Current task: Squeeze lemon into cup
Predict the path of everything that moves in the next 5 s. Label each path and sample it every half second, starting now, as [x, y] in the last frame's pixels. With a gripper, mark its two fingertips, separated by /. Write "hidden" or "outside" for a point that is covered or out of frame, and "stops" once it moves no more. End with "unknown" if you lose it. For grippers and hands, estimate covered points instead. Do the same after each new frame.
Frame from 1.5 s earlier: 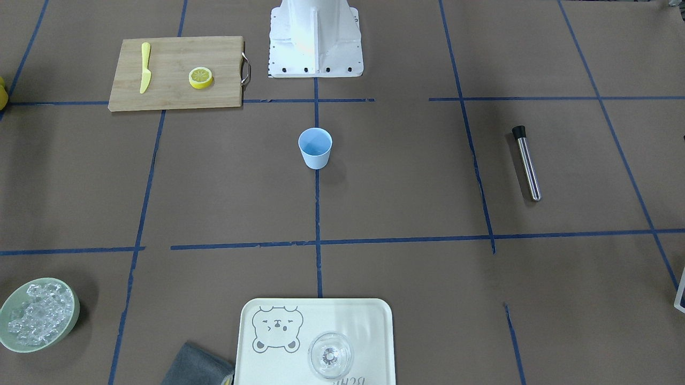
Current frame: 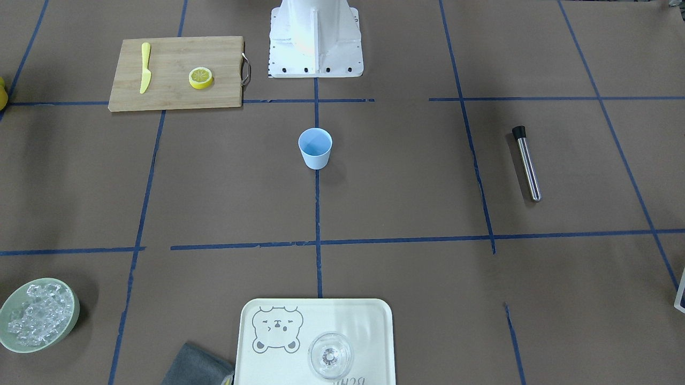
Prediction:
yellow lemon slice: [200, 76] [200, 76] [200, 76] [200, 76] [200, 76] [200, 76] [199, 76] [199, 76] [198, 75] [207, 78] [219, 83]
robot's right gripper: [21, 158]/outside [116, 108]/[79, 123] [201, 66]/[167, 76] [213, 61]/[180, 67] [222, 69]/[190, 75] [218, 75]/[187, 80] [215, 79]/[188, 83] [212, 80]/[191, 83] [206, 78]/[194, 80] [207, 75]/[194, 77] [223, 79]/[210, 81]

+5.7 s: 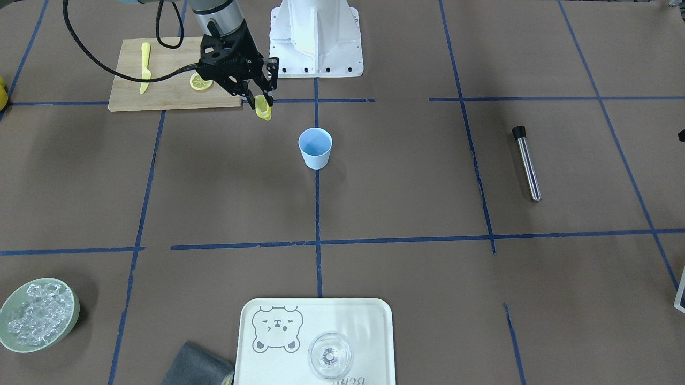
yellow lemon slice: [262, 107] [281, 121] [299, 135] [310, 143] [312, 146] stops
steel muddler with black tip: [527, 163] [527, 163] [527, 163] [527, 163] [527, 163] [527, 163] [527, 163] [527, 163] [527, 163] [528, 163] [514, 157]
robot's left gripper: outside/[682, 140] outside/[681, 139] outside/[681, 139] outside/[681, 139] outside/[680, 139] outside/[658, 149] [621, 176]/[586, 168] [568, 176]/[535, 173] [550, 180]/[519, 177] [543, 183]/[521, 181] [533, 182]/[523, 181]
robot's right gripper: [269, 105]/[255, 107] [306, 132]/[290, 133] [316, 139]/[299, 140] [319, 142]/[300, 143] [324, 137]/[298, 139] [319, 135]/[290, 137] [250, 145]/[210, 148] [196, 155]/[156, 156] [185, 158]/[144, 158] stops

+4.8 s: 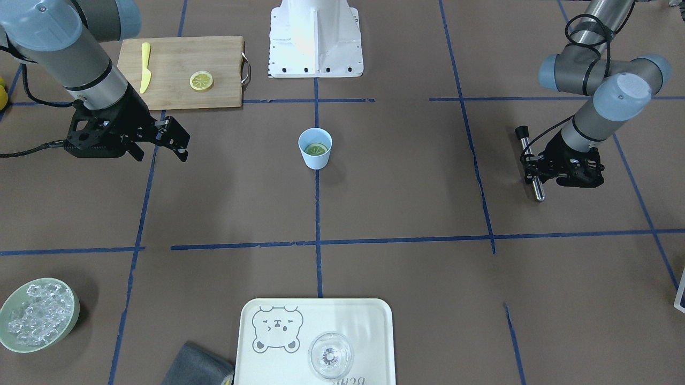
steel muddler with black tip: [530, 163] [483, 147] [433, 134] [381, 122] [329, 110] [330, 111] [328, 120] [322, 129] [320, 135] stops
robot's left gripper: [536, 183]/[526, 182] [506, 177]/[496, 174] [405, 145]/[395, 138] [338, 120]/[326, 110] [325, 109]/[311, 100] [338, 110]/[325, 104] [330, 118]/[316, 113] [325, 126]/[311, 123] [325, 138]/[312, 135] stops
robot's right gripper: [184, 159]/[144, 158] [185, 158]/[145, 158] [180, 159]/[140, 158] [165, 164]/[124, 161] [144, 164]/[102, 163] [138, 163]/[96, 162] stops

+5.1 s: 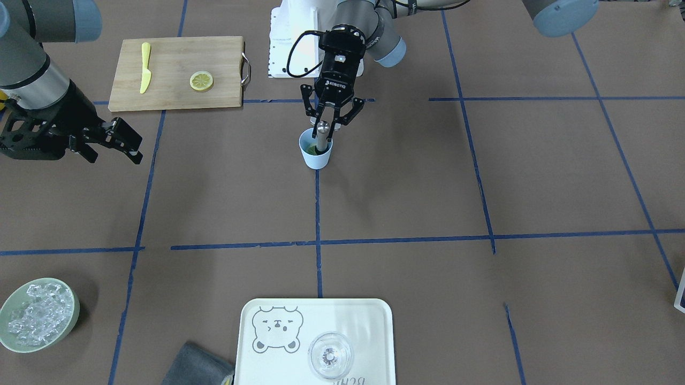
steel muddler with black tip: [321, 138] [313, 119] [327, 120] [380, 158] [434, 196] [494, 203] [547, 199] [549, 182] [543, 170] stops
robot's left gripper: [325, 138]/[313, 135] [307, 108]/[293, 103] [316, 114]/[302, 110] [356, 170]/[343, 166] [426, 206]/[413, 203] [506, 226]/[492, 221] [551, 214]/[537, 211] [563, 197]/[550, 196] [547, 188]/[536, 187] stops

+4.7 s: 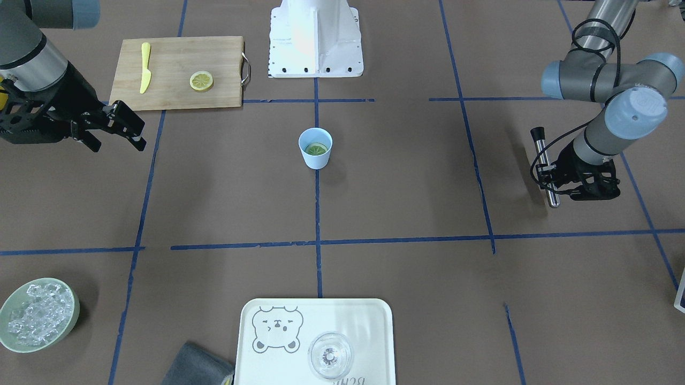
robot's left gripper: [552, 187]/[541, 187] [554, 189]/[543, 189] [555, 191]/[544, 192] [558, 192]/[542, 192] [567, 192]/[540, 193] [628, 197]/[585, 193] outside/[658, 165] outside outside outside outside
robot's right gripper: [143, 148]/[101, 149] [143, 149]/[101, 149] [142, 149]/[101, 149] [143, 149]/[101, 150] [141, 150]/[100, 150] [103, 158]/[59, 157] [5, 176]/outside outside outside outside outside

